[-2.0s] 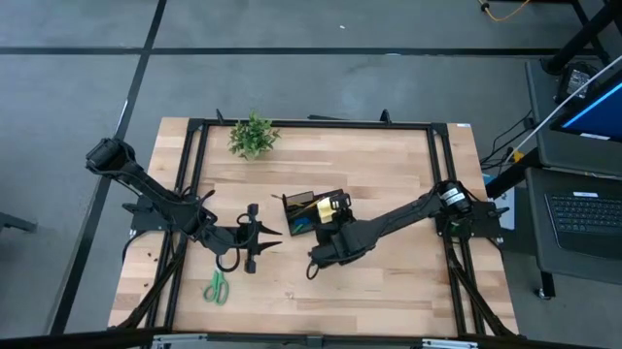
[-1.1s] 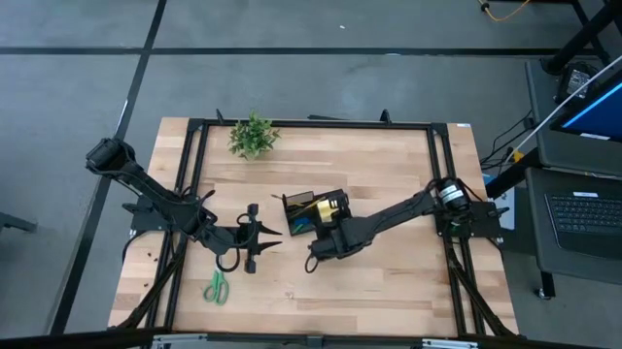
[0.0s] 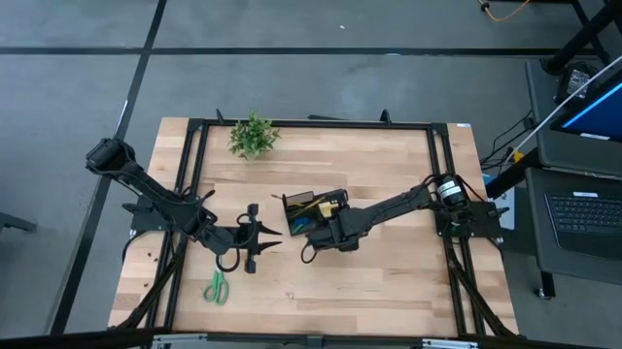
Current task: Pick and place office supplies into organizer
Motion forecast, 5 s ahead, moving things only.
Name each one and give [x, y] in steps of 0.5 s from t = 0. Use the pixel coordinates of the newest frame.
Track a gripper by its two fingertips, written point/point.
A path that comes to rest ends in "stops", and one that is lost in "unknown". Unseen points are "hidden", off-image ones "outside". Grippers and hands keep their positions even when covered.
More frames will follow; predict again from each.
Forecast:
robot's left gripper: [282, 235]/[282, 242] [282, 235]/[282, 242] [281, 239]/[280, 246] [270, 249]/[269, 256] [249, 272]/[249, 279] [234, 309]/[235, 315] [224, 309]/[227, 314] [209, 306]/[213, 310] [205, 301]/[209, 306] [209, 297]/[212, 303] [211, 301]/[212, 307]
robot's right gripper: [340, 216]/[339, 212] [337, 213]/[336, 209] [343, 206]/[343, 205] [342, 216]/[342, 216] [332, 215]/[332, 214] [332, 210]/[332, 210] [329, 219]/[330, 219] [326, 226]/[326, 226] [323, 230]/[323, 230] stops

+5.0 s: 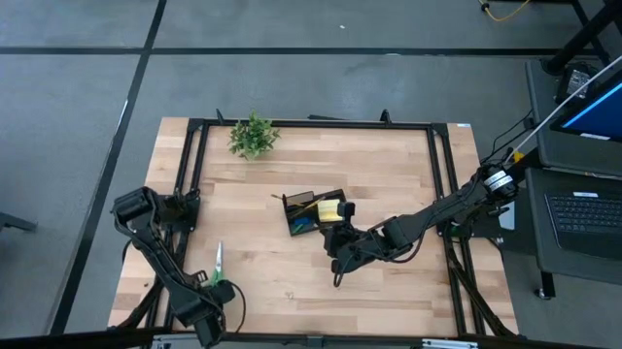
green-handled scissors: [218, 276] [221, 268] [222, 268] [221, 268] [228, 268] [239, 267] [252, 264] [267, 250] [283, 236] [288, 216] [292, 213]
robot's left gripper: [211, 301]/[212, 307] [209, 290]/[211, 295] [214, 286]/[216, 292] [216, 290]/[217, 296] [219, 293]/[219, 296] [225, 292]/[226, 293] [251, 290]/[251, 291] [269, 281]/[269, 282] [290, 268]/[290, 269] [295, 236]/[295, 237] [298, 230]/[298, 230]
robot's right gripper: [321, 231]/[321, 231] [320, 228]/[320, 227] [318, 224]/[318, 224] [318, 224]/[318, 224] [316, 225]/[316, 225] [316, 227]/[316, 227] [319, 227]/[319, 227] [333, 227]/[333, 227] [336, 236]/[336, 235] stops

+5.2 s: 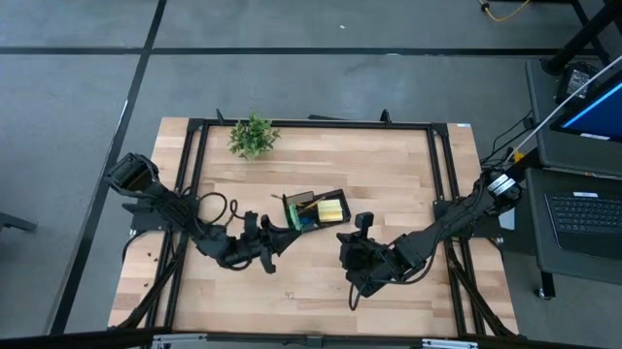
green-handled scissors: [294, 214] [297, 214] [300, 211] [296, 205] [294, 202] [294, 198] stops
robot's left gripper: [301, 230]/[301, 231] [306, 234]/[306, 235] [309, 220]/[309, 221] [305, 210]/[305, 211] [303, 206]/[304, 206] [303, 199]/[306, 200] [302, 197]/[306, 199] [302, 197]/[306, 200] [300, 201]/[306, 205] [303, 208]/[308, 215] [299, 245]/[302, 254]
robot's right gripper: [338, 236]/[338, 236] [338, 236]/[338, 236] [338, 236]/[338, 236] [338, 236]/[338, 236] [338, 236]/[338, 236] [338, 236]/[338, 236] [338, 237]/[338, 236] [338, 237]/[338, 236] [338, 237]/[338, 237] [338, 237]/[338, 236] [332, 258]/[332, 258]

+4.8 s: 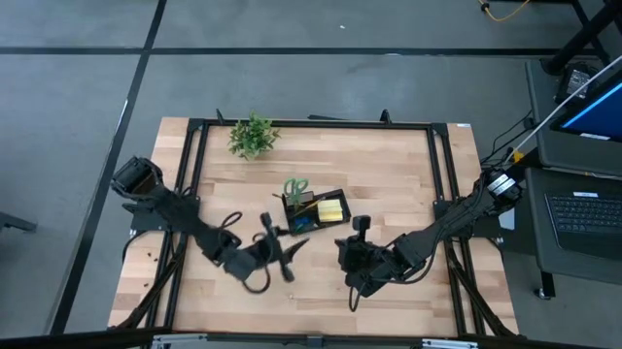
robot's left gripper: [306, 227]/[309, 236] [295, 273]/[295, 284] [286, 278]/[284, 286] [286, 290]/[281, 298] [289, 289]/[285, 297] [292, 292]/[288, 299] [295, 293]/[291, 301] [293, 292]/[289, 299] [291, 294]/[289, 297] [295, 284]/[293, 287] [302, 246]/[302, 250]
robot's right gripper: [336, 241]/[336, 241] [328, 263]/[328, 263] [326, 256]/[326, 255] [321, 254]/[321, 254] [339, 244]/[339, 244] stops

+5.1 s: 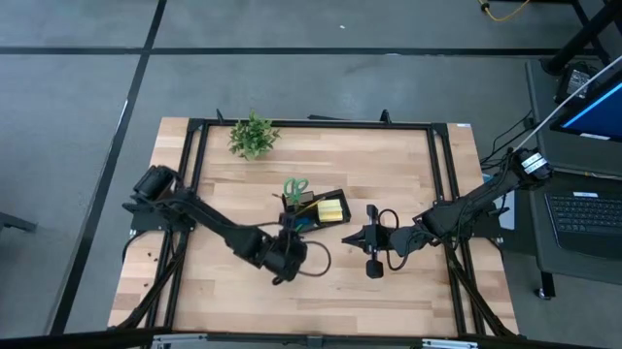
robot's left gripper: [303, 240]/[302, 243] [303, 228]/[302, 231] [302, 224]/[302, 228] [301, 222]/[301, 228] [297, 217]/[297, 219] [272, 199]/[272, 199] [265, 205]/[265, 205] [248, 190]/[248, 190] [246, 195]/[246, 195] [248, 187]/[248, 187] [248, 185]/[248, 186]
robot's right gripper: [342, 242]/[342, 242] [343, 242]/[343, 242] [343, 242]/[343, 242] [343, 242]/[343, 241] [347, 237]/[347, 237] [365, 224]/[365, 223] [367, 221]/[367, 220] [385, 208]/[385, 208] [391, 210]/[391, 210] stops

